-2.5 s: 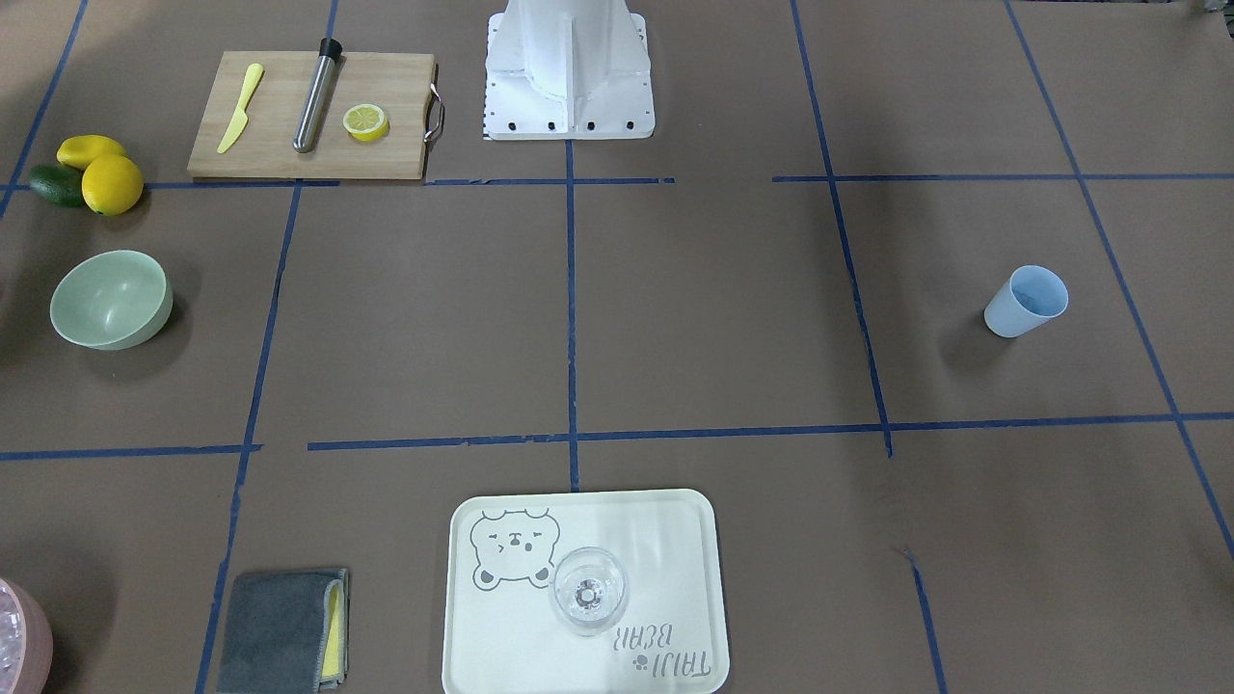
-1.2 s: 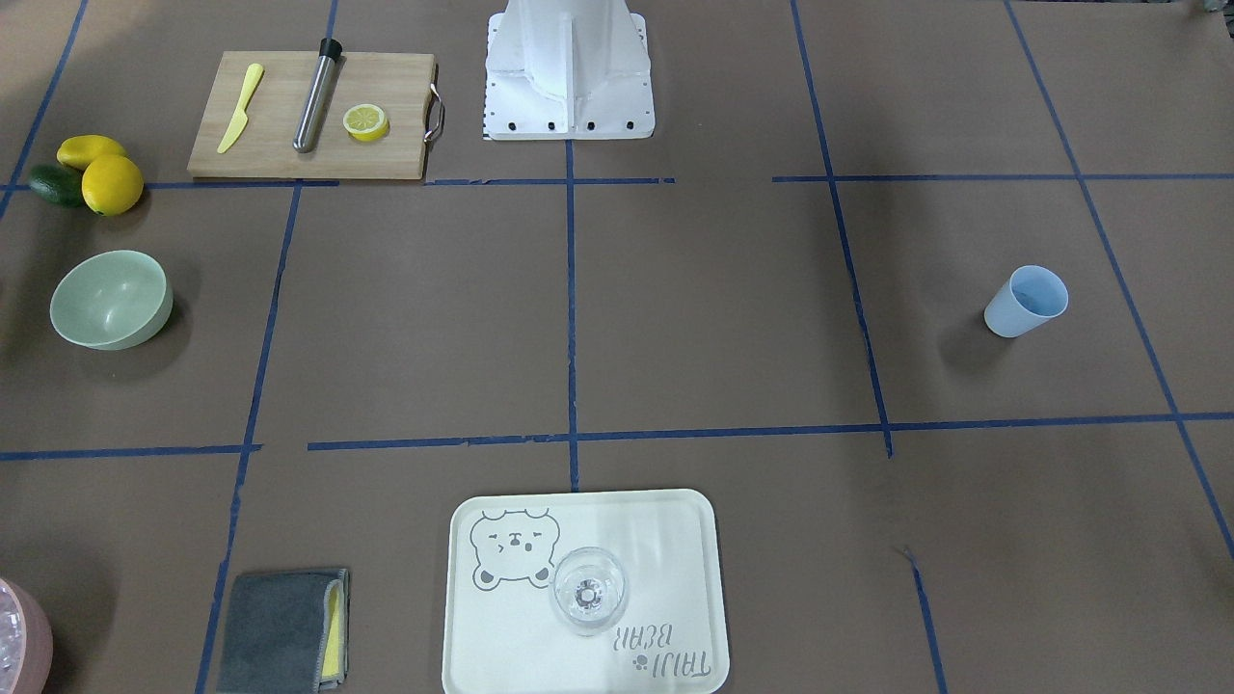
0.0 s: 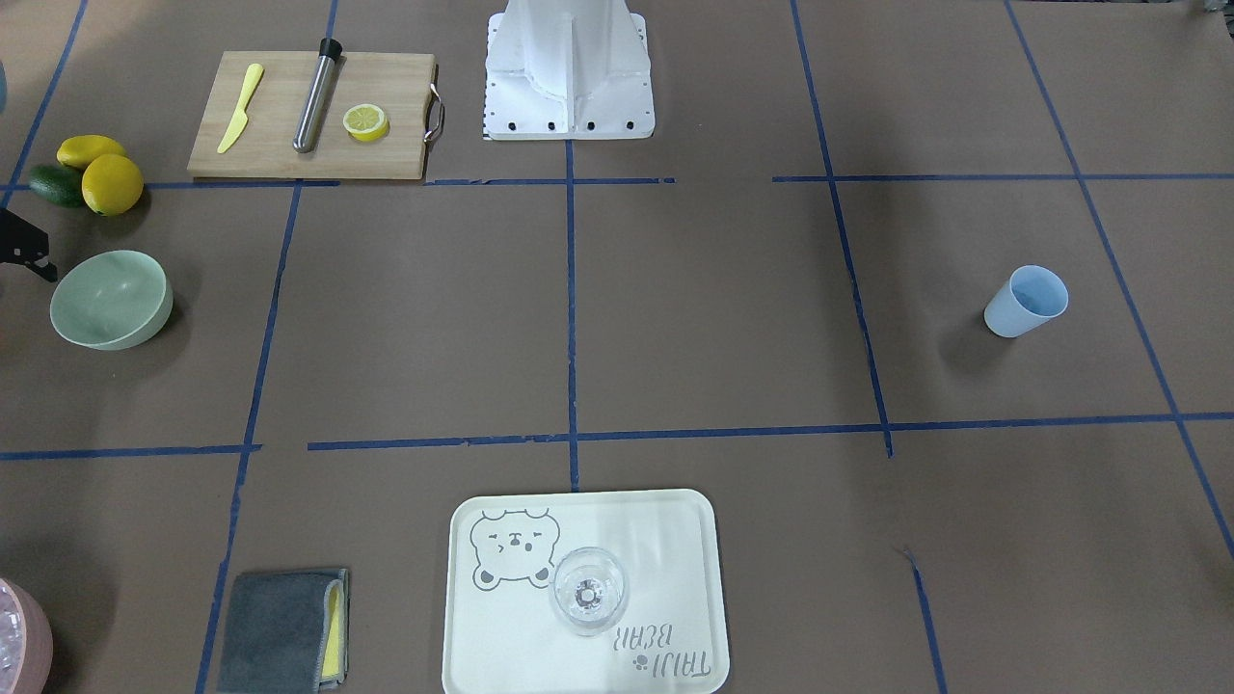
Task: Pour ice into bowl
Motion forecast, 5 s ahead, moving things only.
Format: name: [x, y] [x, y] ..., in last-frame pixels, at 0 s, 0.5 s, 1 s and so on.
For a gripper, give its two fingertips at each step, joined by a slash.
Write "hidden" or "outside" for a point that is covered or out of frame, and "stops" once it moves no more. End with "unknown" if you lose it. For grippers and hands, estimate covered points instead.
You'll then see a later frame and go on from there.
green bowl: [112, 299] [112, 299] [112, 299] [132, 300] [170, 302] [343, 293] [536, 282] [670, 293] [727, 299] stops
robot's right gripper: [53, 281]/outside [83, 303]/[12, 325] [100, 311]/[34, 331] [83, 323]/[69, 327] [116, 325]/[112, 327] [296, 323]/[293, 324] [485, 299]/[482, 300] [646, 303]/[643, 303] [687, 309]/[684, 309] [694, 310]/[676, 311] [701, 329]/[629, 336]

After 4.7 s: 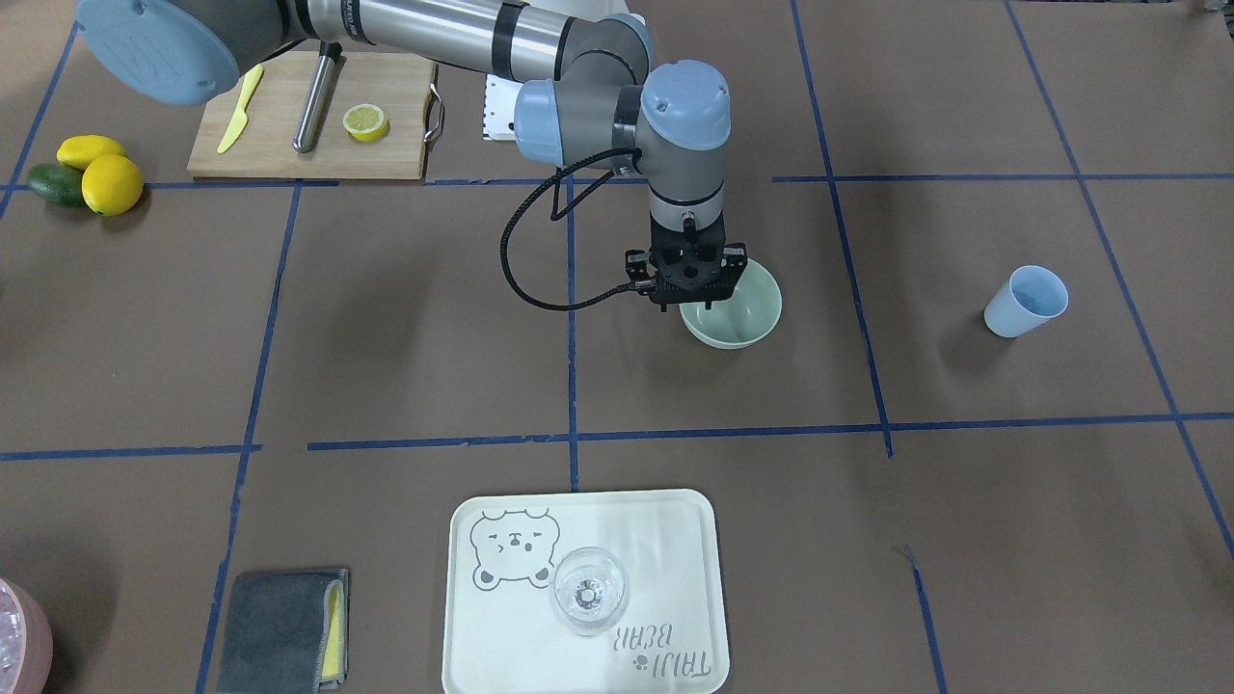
robot's left gripper: outside outside outside outside outside outside [1216, 262]/[1137, 239] [1130, 237]/[1063, 223] [1098, 243]/[1035, 237] [1088, 253]/[1025, 250] [1066, 278]/[1004, 276]
robot's right gripper: [708, 310]/[667, 313] [644, 355]/[565, 366] [304, 402]/[211, 433] outside outside outside outside outside stops

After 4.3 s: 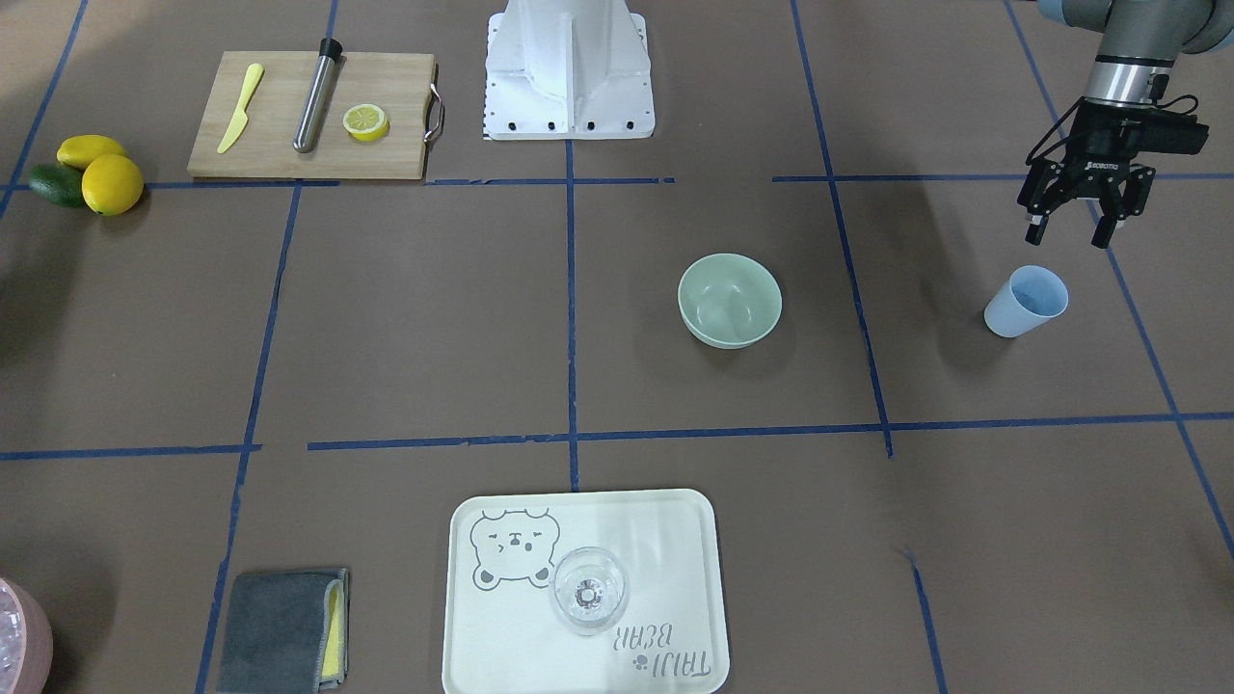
light blue cup: [1026, 301] [1026, 301] [1026, 301] [1025, 302] [1025, 305] [1024, 307] [1024, 308] [999, 322] [973, 336] [934, 344] [883, 339]
robot's left gripper: [1096, 248]/[1033, 244] [1073, 267]/[1012, 264] [1059, 290]/[998, 288] [1052, 308]/[992, 308] [1041, 318]/[982, 317] [1036, 322]/[980, 320] [1032, 325]/[987, 323] [1045, 327]/[992, 320] [1010, 356]/[952, 339] [978, 380]/[919, 365] [904, 362]/[855, 356]

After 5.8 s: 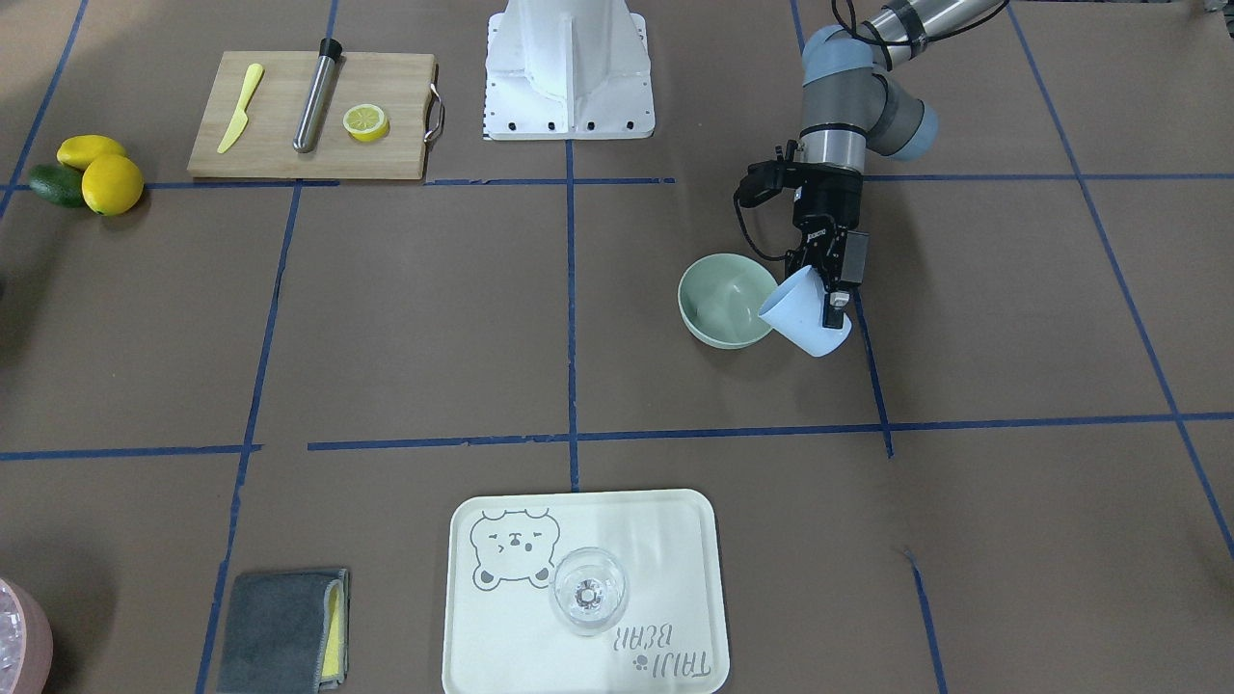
light blue cup: [806, 312] [803, 310] [800, 309] [796, 307] [798, 305] [798, 304] [795, 296] [788, 282] [781, 272] [806, 273] [869, 284]
robot's left gripper: [832, 329]/[805, 333] [824, 319]/[815, 330] [814, 318]/[819, 330] [808, 317]/[815, 329] [808, 315]/[818, 327] [804, 311]/[823, 323] [805, 304]/[822, 319] [808, 285]/[806, 306] [809, 290]/[770, 300] [803, 286]/[746, 279] [809, 286]/[753, 274]

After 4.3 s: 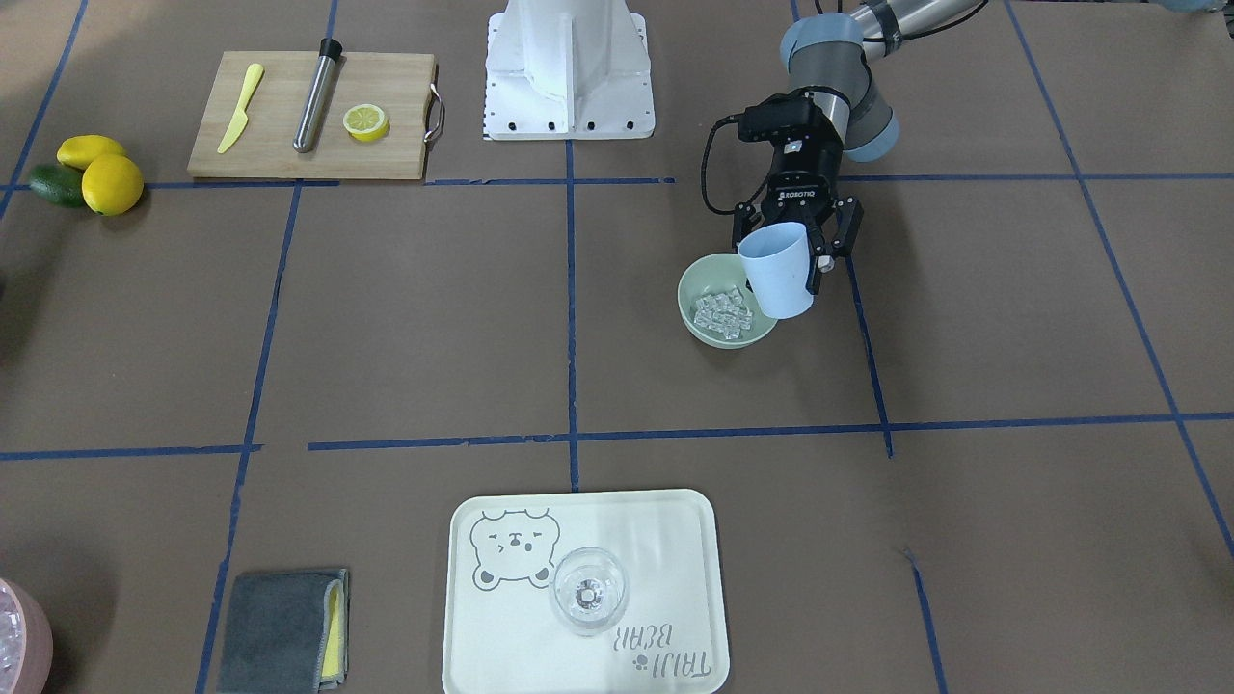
light blue cup: [777, 268] [840, 279] [903, 290] [966, 300] [1032, 313] [1043, 313] [1041, 314] stops
robot's left gripper: [809, 292]/[756, 292] [798, 281]/[741, 270] [846, 297]/[792, 285] [973, 324]/[921, 315] [1046, 334]/[1000, 332] [1054, 331]/[1008, 328] [1051, 330]/[1005, 327] [1060, 325]/[998, 320] [1081, 318]/[1016, 312] [1146, 318]/[1071, 307] [1221, 327]/[1133, 311]

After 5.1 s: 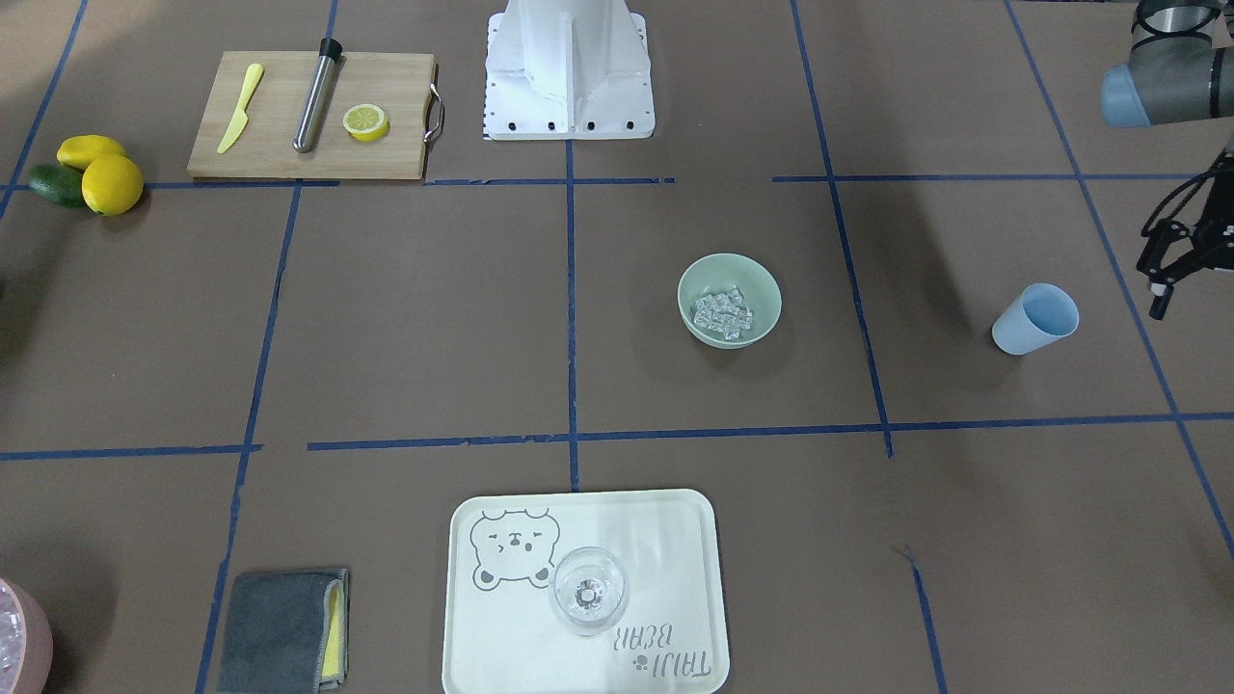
green bowl: [729, 301] [729, 301] [729, 301] [729, 301] [729, 301] [729, 301] [729, 301] [729, 300] [730, 298] [731, 295] [593, 298]
ice cubes: [721, 314] [721, 314] [721, 314] [721, 314] [721, 314] [721, 314] [721, 314] [721, 314] [723, 311] [725, 309] [596, 311]
robot's left gripper: outside/[1159, 318] outside outside outside stops
robot's right gripper: outside outside outside outside [281, 239]/[206, 274] [589, 252]/[518, 280] [716, 290]/[646, 300] [712, 299]/[647, 306] [696, 306]/[665, 309] [685, 306]/[682, 306] [673, 307]/[670, 307]

